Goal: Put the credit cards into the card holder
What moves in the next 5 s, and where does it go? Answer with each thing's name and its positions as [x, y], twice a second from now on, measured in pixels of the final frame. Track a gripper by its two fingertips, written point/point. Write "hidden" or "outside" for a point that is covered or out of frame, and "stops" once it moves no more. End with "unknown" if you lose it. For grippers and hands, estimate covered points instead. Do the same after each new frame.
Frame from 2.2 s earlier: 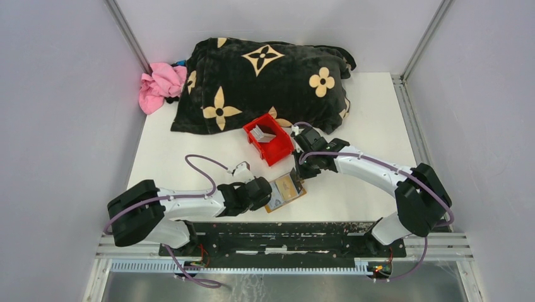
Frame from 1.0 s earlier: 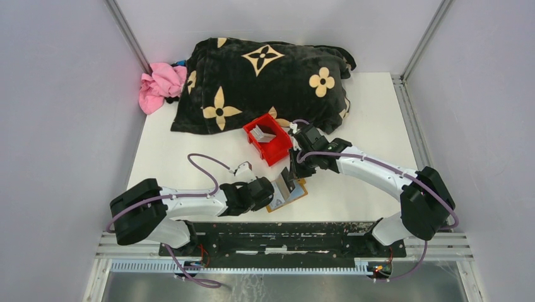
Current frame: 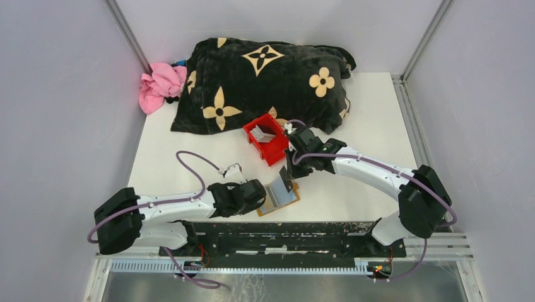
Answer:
black credit card: [286, 179] [282, 176] [276, 185] [276, 191] [277, 190] [278, 188] [278, 191] stops
robot's right gripper: [287, 177]/[287, 177] [285, 171]/[285, 171] [278, 185]/[278, 185] [278, 189]/[278, 189] [278, 188]/[278, 188] [281, 186]/[281, 186] [280, 189]/[280, 189] [280, 191]/[280, 191] stops

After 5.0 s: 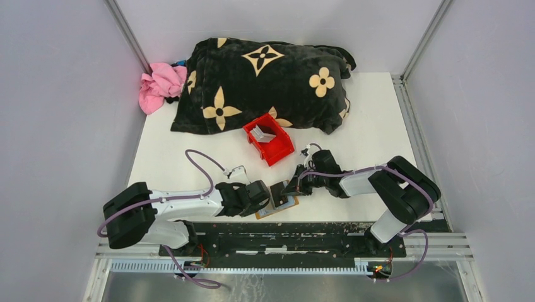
robot's left gripper: [255, 207]/[255, 207] [255, 207]/[255, 207] [255, 207]/[255, 207] [253, 208]/[253, 208] [249, 206]/[249, 205] [248, 206]/[248, 206] [244, 208]/[244, 208] [243, 211]/[243, 211] [248, 208]/[248, 208] stops

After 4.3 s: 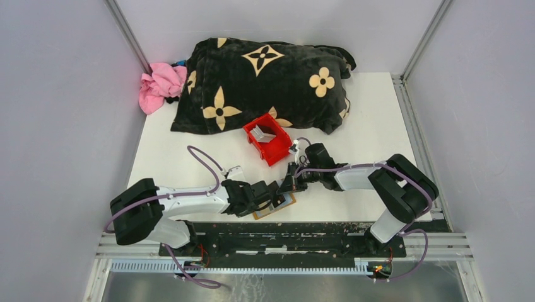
robot's right gripper: [277, 192]/[277, 192] [278, 192]/[278, 192] [276, 193]/[276, 193] [275, 193]/[275, 193] [278, 194]/[278, 194] [275, 195]/[275, 195] [273, 195]/[273, 195] [270, 197]/[276, 197] [270, 197]/[277, 196] [267, 198]/[276, 197] [265, 199]/[276, 197]

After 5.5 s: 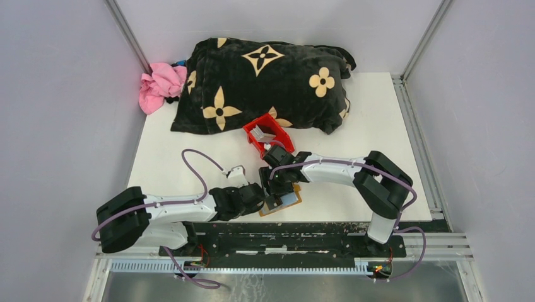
tan card holder with blue sleeves: [279, 199] [279, 199] [278, 198] [276, 197] [274, 196] [272, 195] [268, 193] stops
black credit card: [273, 199] [272, 199] [271, 199] [268, 199] [265, 198] [263, 197] [259, 195] stops
robot's left gripper: [256, 204]/[256, 204] [256, 203]/[256, 203] [256, 202]/[256, 202] [256, 201]/[256, 201] [252, 201]/[252, 201] [251, 202]/[251, 202] [249, 204]/[249, 204] [252, 190]/[252, 190] [252, 157]/[255, 156] [253, 153]/[256, 152] [254, 153]/[256, 152]
robot's right gripper: [263, 200]/[276, 198] [260, 204]/[276, 198] [261, 206]/[276, 198] [262, 204]/[276, 198] [256, 203]/[272, 195] [254, 199]/[269, 194] [252, 197]/[270, 190] [251, 178]/[266, 171] [242, 120]/[261, 115] [252, 127]/[268, 123] [252, 132]/[266, 129]

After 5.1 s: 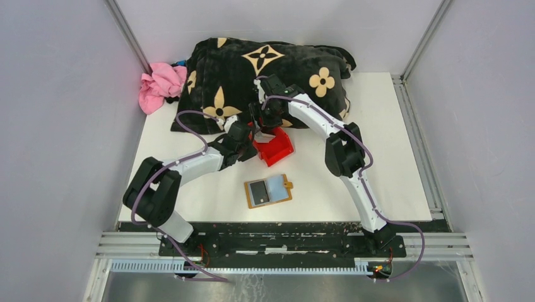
black credit card: hidden hidden hidden [263, 132] [265, 130] [273, 139] [278, 164] [276, 168] [271, 170] [270, 170] [266, 172]
robot's left gripper: [254, 152]/[256, 151] [252, 152]/[254, 151] [251, 152]/[253, 151] [251, 151]/[253, 150] [251, 148]/[253, 147] [249, 135]/[254, 133] [262, 151]/[269, 150] [269, 163]/[274, 163] [267, 165]/[271, 165] [270, 167]/[270, 167] [267, 169]/[267, 169]
robot's right gripper: [254, 132]/[266, 130] [256, 134]/[263, 133] [250, 133]/[257, 132] [256, 130]/[258, 130] [268, 124]/[268, 124] [283, 123]/[283, 123] [285, 158]/[285, 158] [285, 163]/[285, 163] [282, 163]/[282, 163] [279, 163]/[279, 163] [278, 159]/[283, 161]

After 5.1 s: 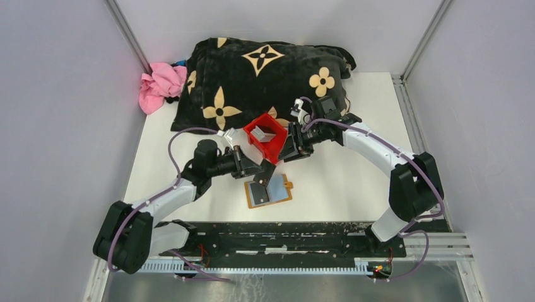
black credit card: [265, 173] [262, 180] [261, 188] [261, 190] [262, 190] [262, 191] stops
robot's left gripper: [264, 170]/[264, 170] [258, 176]/[258, 176] [260, 187]/[260, 187] [259, 186]/[259, 186] [261, 186]/[261, 186] [262, 187]/[262, 187] stops
robot's right gripper: [279, 158]/[284, 159] [295, 133]/[318, 131] [304, 136]/[308, 136] [294, 157]/[302, 156] [293, 161]/[301, 160] [293, 162]/[301, 161] [292, 166]/[300, 165] [291, 172]/[298, 172] [290, 176]/[297, 175] stops

